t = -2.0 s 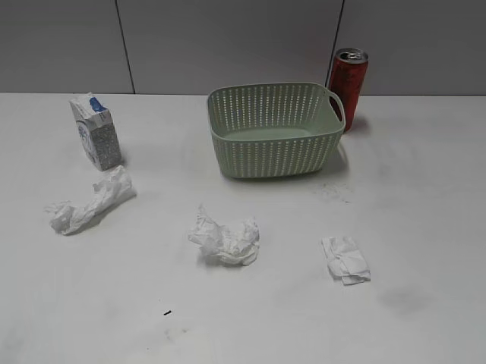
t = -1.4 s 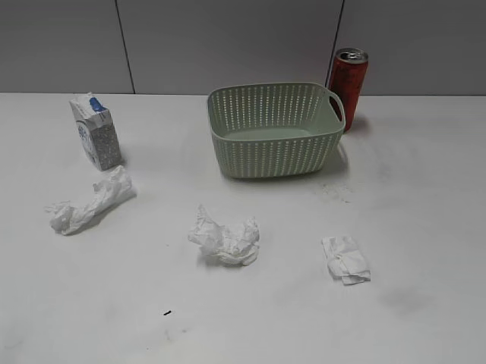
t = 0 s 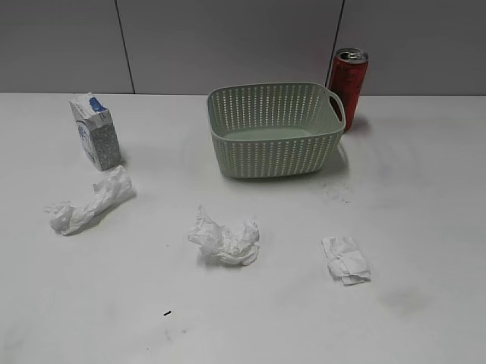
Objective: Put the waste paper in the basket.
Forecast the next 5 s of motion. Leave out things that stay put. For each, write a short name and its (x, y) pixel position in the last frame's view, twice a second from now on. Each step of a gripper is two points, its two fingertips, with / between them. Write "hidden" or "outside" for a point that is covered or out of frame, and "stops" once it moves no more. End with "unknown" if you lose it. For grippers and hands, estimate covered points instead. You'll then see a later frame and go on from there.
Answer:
long twisted white tissue: (91, 202) (91, 202) (91, 202) (91, 202) (91, 202) (91, 202) (86, 208) (77, 179) (91, 75) (184, 23) (284, 71)
robot's left gripper: outside outside outside outside (57, 173)/(90, 194) (81, 203)/(110, 222) (88, 212)/(104, 222) (89, 217)/(89, 217) (91, 87)/(91, 87) (218, 14)/(218, 14) (294, 86)/(296, 88)

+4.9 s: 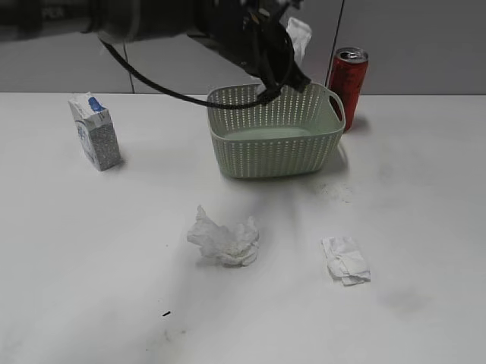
long twisted white tissue: (283, 60) (288, 131) (291, 136) stops
robot's left gripper: (295, 73)/(295, 74) (278, 99)/(307, 123) (201, 42)/(234, 65) (22, 6)/(64, 21) outside outside stops
robot's right gripper: outside outside outside outside outside outside outside outside outside (368, 252)/(409, 236) (323, 268)/(360, 252)

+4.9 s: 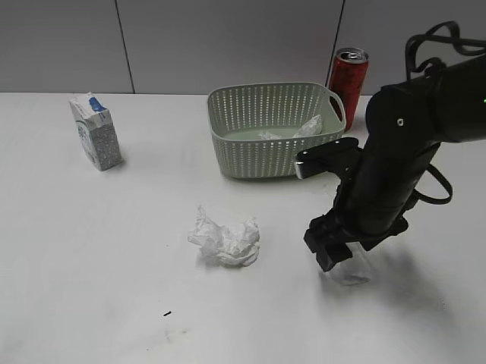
folded white tissue: (346, 260) (346, 256) (345, 252) (328, 138) (293, 77) (280, 122) (279, 136) stops
robot's left gripper: outside outside outside outside outside outside outside outside outside (21, 120)/(52, 150) (162, 183)/(182, 213)
robot's right gripper: (323, 262)/(360, 246) (325, 274)/(358, 259) (341, 262)/(342, 262) (329, 156)/(329, 156) (282, 68)/(282, 68) (272, 100)/(306, 88) (297, 95)/(335, 88) (379, 129)/(420, 111) outside outside outside

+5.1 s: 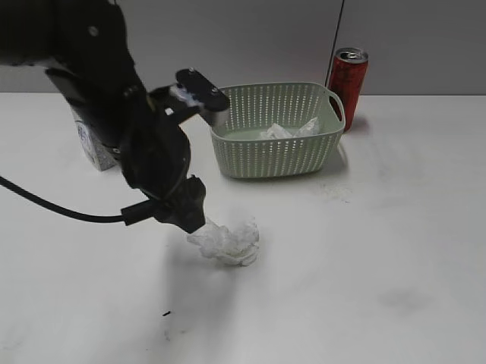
crumpled white tissue: (226, 240) (237, 250) (249, 261) (243, 255) (253, 191) (269, 113) (276, 119) (267, 86) (260, 67) (256, 74) (255, 83)
robot's left gripper: (176, 197)/(194, 228) (205, 220)/(221, 249) (229, 242)/(244, 273) (238, 259)/(238, 260) (258, 135)/(258, 136) (271, 62)/(271, 62) (255, 96)/(277, 125) (216, 46)/(249, 64) (233, 92)/(267, 93) (241, 91)/(274, 85) (257, 90)/(258, 90)

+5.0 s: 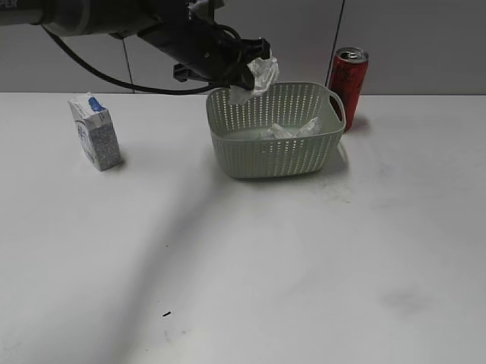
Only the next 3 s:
crumpled white tissue: (254, 78) (267, 135) stops
robot's left gripper: (257, 89)/(258, 89) (240, 96)/(277, 90) (159, 39)/(197, 38) outside outside outside outside

